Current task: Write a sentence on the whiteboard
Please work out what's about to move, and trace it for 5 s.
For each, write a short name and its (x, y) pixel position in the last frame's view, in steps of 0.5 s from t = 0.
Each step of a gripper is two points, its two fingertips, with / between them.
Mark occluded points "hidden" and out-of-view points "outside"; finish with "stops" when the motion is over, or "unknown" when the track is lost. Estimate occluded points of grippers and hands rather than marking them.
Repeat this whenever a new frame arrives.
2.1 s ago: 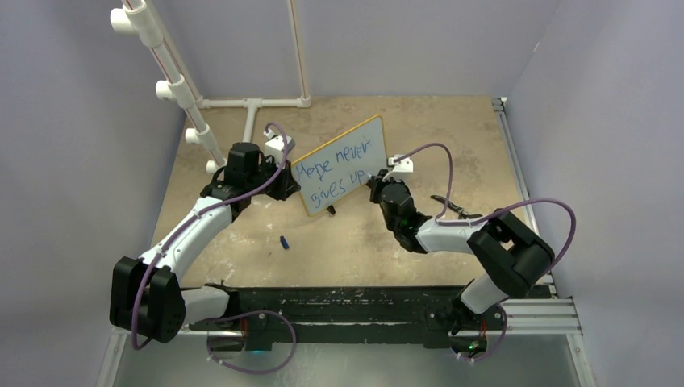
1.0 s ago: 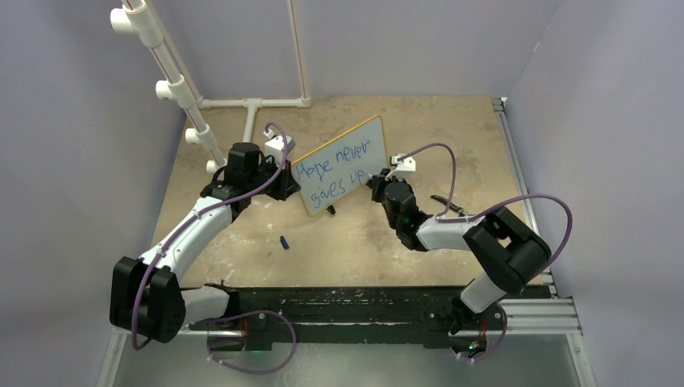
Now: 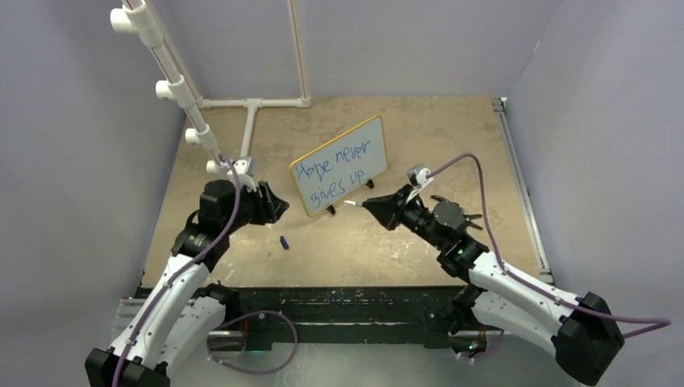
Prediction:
white marker pen: (362, 204) (350, 240) (352, 242) (353, 242) (355, 242) (355, 242) (363, 228) (365, 223) (366, 233) (365, 238) (361, 240)
blue marker cap: (284, 243) (284, 243) (284, 243) hidden hidden hidden hidden (337, 226) (336, 239) (338, 244) (339, 246)
robot's left gripper: (276, 203)/(287, 204) (273, 237)/(283, 233) (275, 240)/(282, 236) (287, 242)/(295, 239) (292, 240)/(300, 240) (293, 240)/(298, 240) (307, 242)/(308, 242) (335, 228)/(336, 229) (333, 240)/(334, 242) (336, 245)/(336, 247) (337, 248)/(337, 250)
robot's right gripper: (364, 201)/(365, 201) (355, 235)/(355, 234) (356, 237)/(357, 236) (358, 237)/(358, 236) (358, 237)/(358, 236) (358, 236)/(358, 235) (365, 221)/(366, 221) (366, 217)/(367, 217) (369, 227)/(370, 226) (368, 231)/(368, 230) (366, 233)/(366, 232)

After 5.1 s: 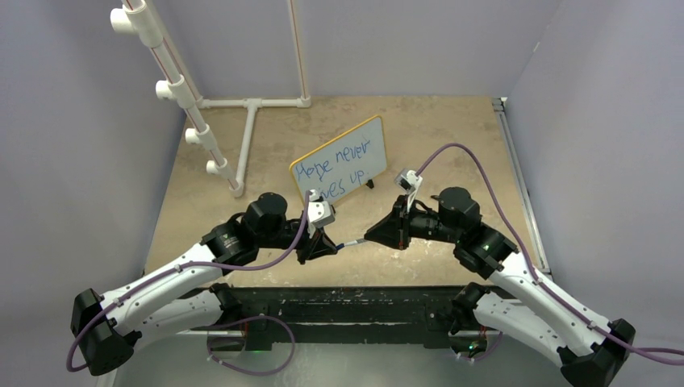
white marker pen: (360, 241) (360, 241) (359, 241) (356, 242) (353, 245) (351, 254) (350, 261) (350, 258) (349, 252) (346, 252) (339, 258)
blue marker cap: (339, 247) (339, 247) (338, 247) (337, 249) (337, 253) (334, 263) (333, 270) (334, 268) (334, 262) (332, 261) (325, 267)
robot's left gripper: (337, 248)/(337, 250) (337, 247)/(337, 250) (337, 247)/(337, 250) (336, 249)/(337, 251) (335, 254)/(335, 256) (334, 252)/(335, 260) (334, 243)/(339, 266) (334, 248)/(339, 272) (339, 264)/(339, 269) (337, 264)/(338, 267) (331, 273)/(331, 276)
robot's right gripper: (365, 233)/(366, 232) (365, 233)/(366, 232) (364, 232)/(365, 232) (359, 236)/(359, 235) (351, 243)/(352, 242) (350, 249)/(350, 248) (350, 254)/(350, 254) (350, 254)/(350, 253) (350, 247)/(349, 246) (345, 245)/(345, 244) (335, 254)/(336, 253)

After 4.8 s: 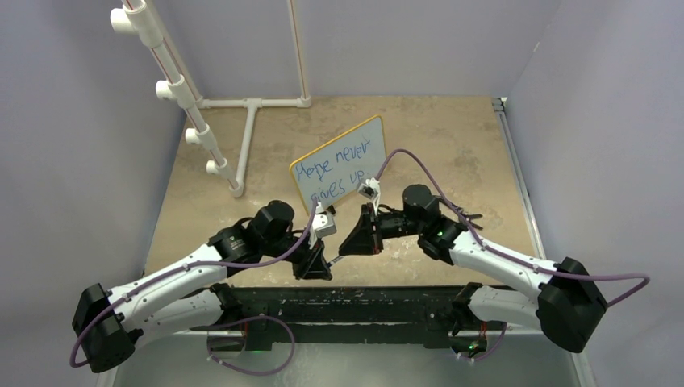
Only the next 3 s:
white marker pen: (340, 257) (336, 259) (329, 265) (345, 243) (373, 217) (394, 197) (400, 186)
blue marker cap: (326, 266) (322, 269) (317, 275) (330, 250) (363, 211) (391, 181) (405, 170)
robot's left gripper: (332, 271)/(333, 274) (329, 274)/(330, 277) (324, 280)/(325, 283) (335, 252)/(338, 263) (310, 200)/(327, 216) (264, 183)/(293, 189) (240, 177)/(273, 178)
robot's right gripper: (337, 252)/(337, 252) (334, 256)/(334, 255) (325, 265)/(325, 265) (339, 245)/(339, 244) (378, 216)/(379, 217) (395, 196)/(411, 201) (425, 161)/(448, 167)

